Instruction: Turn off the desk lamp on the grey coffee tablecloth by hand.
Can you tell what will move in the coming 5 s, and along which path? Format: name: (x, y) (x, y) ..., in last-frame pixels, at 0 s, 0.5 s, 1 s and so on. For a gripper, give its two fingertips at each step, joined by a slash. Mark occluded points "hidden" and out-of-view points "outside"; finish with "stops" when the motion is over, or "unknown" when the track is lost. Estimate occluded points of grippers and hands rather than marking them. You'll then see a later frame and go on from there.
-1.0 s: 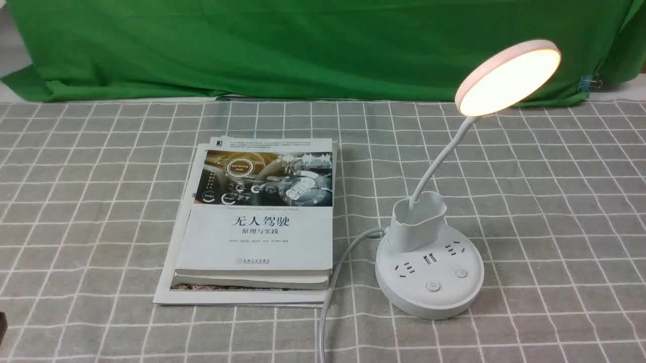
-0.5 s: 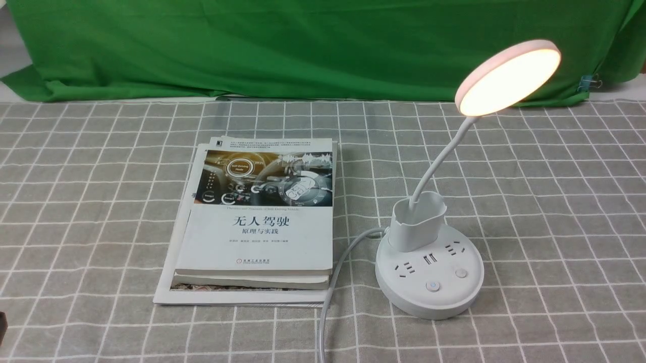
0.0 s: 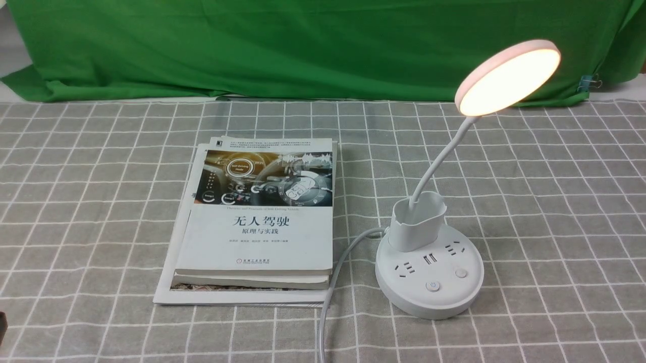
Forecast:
robot's right gripper: outside outside outside outside outside (552, 291)/(555, 291) (472, 266)/(475, 265) (465, 261)/(468, 260) (462, 268)/(465, 268) (462, 266)/(465, 265) (463, 256)/(467, 255)

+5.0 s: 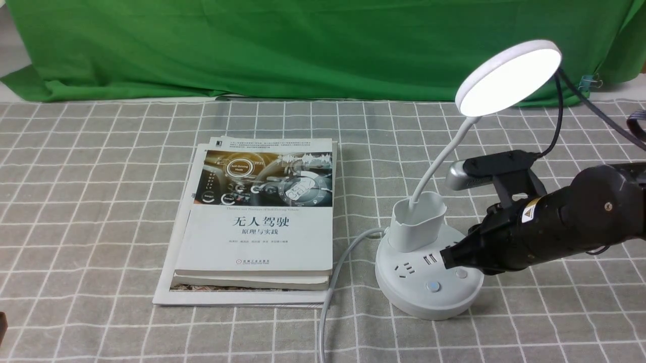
robot's right gripper: (463, 256)/(467, 255) (461, 269)/(465, 268) (463, 261)/(467, 260) (461, 270)/(465, 269) (474, 267)/(478, 266) (537, 228)/(541, 227) (616, 146)/(620, 145) (632, 139)/(638, 138) outside outside outside

